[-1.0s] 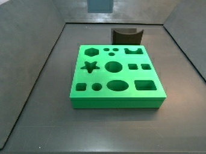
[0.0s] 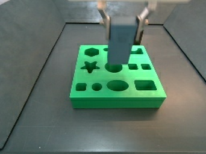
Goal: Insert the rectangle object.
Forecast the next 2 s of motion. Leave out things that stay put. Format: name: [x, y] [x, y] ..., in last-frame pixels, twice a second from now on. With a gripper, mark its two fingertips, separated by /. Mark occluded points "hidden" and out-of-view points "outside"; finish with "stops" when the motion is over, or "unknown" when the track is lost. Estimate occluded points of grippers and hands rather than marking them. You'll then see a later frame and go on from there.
blue rectangular block: [121, 41] [135, 49] [148, 58] [151, 67] [147, 77]
robot gripper: [108, 40]/[136, 42] [122, 48]/[150, 50] [137, 56]/[163, 58] [140, 67]/[166, 67] [135, 78]/[162, 77]

